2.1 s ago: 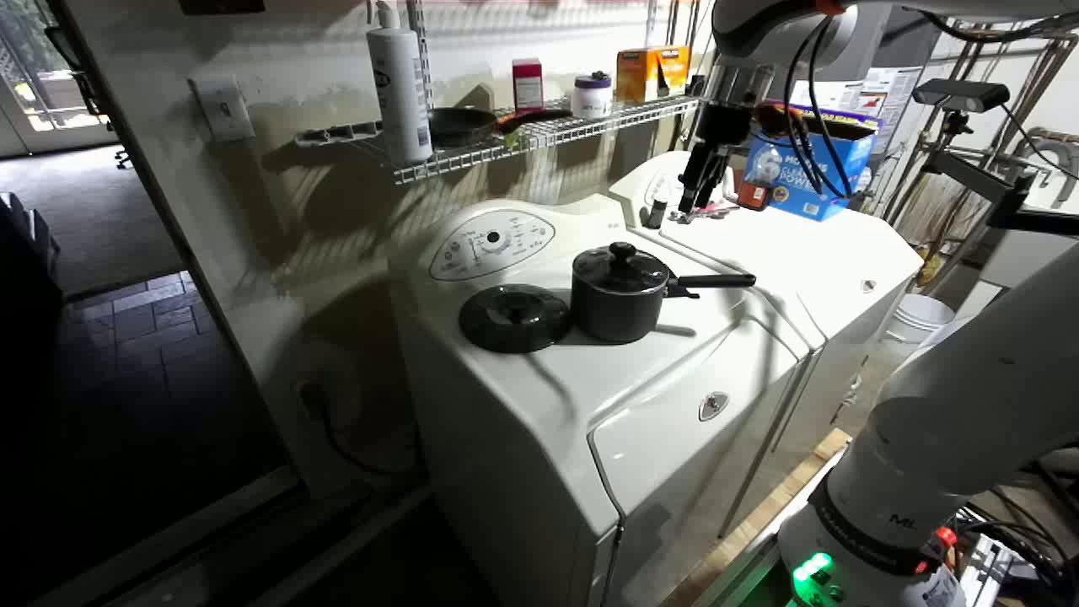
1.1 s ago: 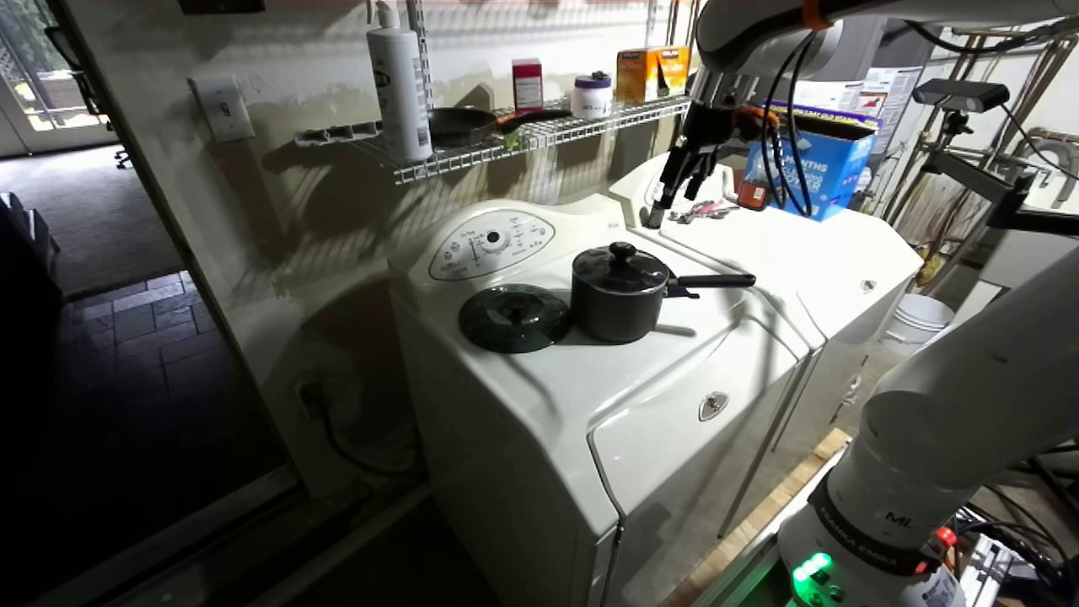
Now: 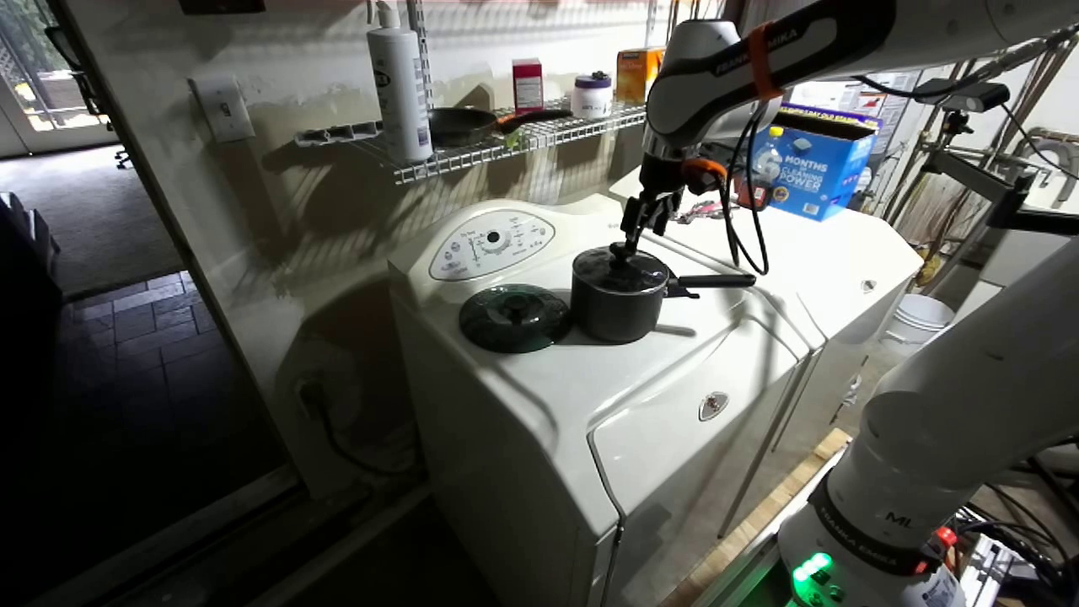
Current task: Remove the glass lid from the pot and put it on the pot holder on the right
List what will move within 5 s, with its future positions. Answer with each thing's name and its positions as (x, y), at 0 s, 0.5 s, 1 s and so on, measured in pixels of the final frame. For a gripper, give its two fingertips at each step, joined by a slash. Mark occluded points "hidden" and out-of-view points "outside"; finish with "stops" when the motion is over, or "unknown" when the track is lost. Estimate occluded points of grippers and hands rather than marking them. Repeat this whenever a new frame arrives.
glass lid with black knob: (620, 266) (620, 266) (620, 266) (620, 266) (620, 266) (620, 266) (620, 265) (622, 252) (630, 226) (648, 198) (655, 201)
gripper: (658, 234)/(632, 249) (653, 244)/(628, 260) (646, 244)/(623, 261) (643, 241)/(620, 257) (640, 242)/(617, 258) (633, 248)/(619, 258) (634, 248)/(619, 258) (637, 233)/(622, 242) (644, 204)/(628, 213) (671, 173)/(653, 179) (675, 182)/(656, 187)

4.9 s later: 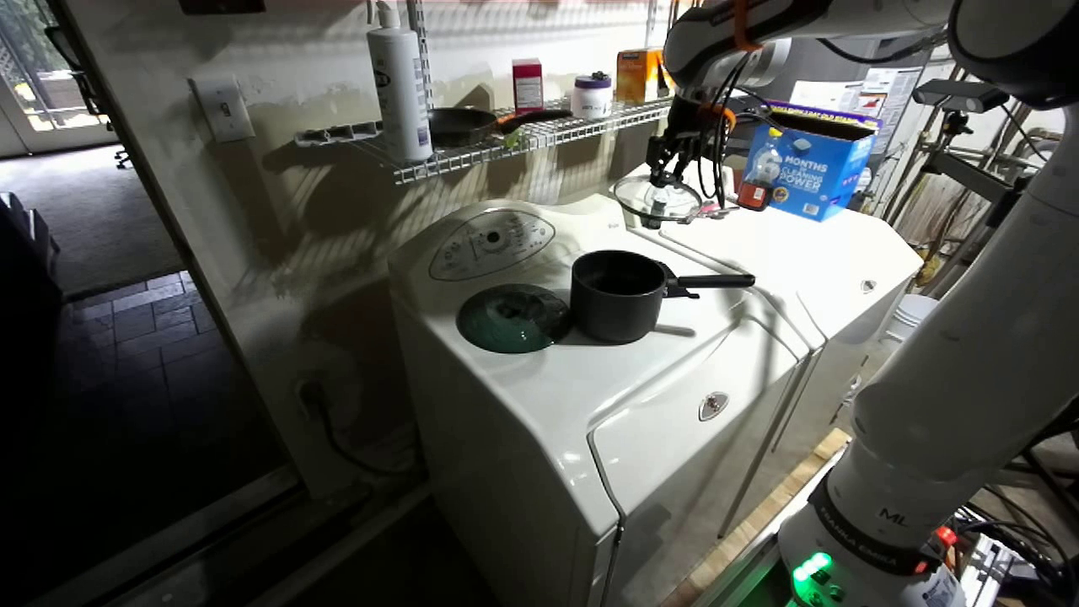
glass lid with black knob: (656, 197) (654, 210) (651, 231) (649, 247) (647, 258) (647, 264) stops
gripper: (676, 178)/(656, 183) (674, 194)/(654, 198) (668, 217)/(649, 221) (664, 235)/(645, 240) (662, 245)/(644, 250) (662, 251)/(644, 255) (664, 250)/(643, 255) (669, 227)/(640, 233) (679, 184)/(649, 191) (688, 181)/(661, 189) (681, 196)/(657, 207)

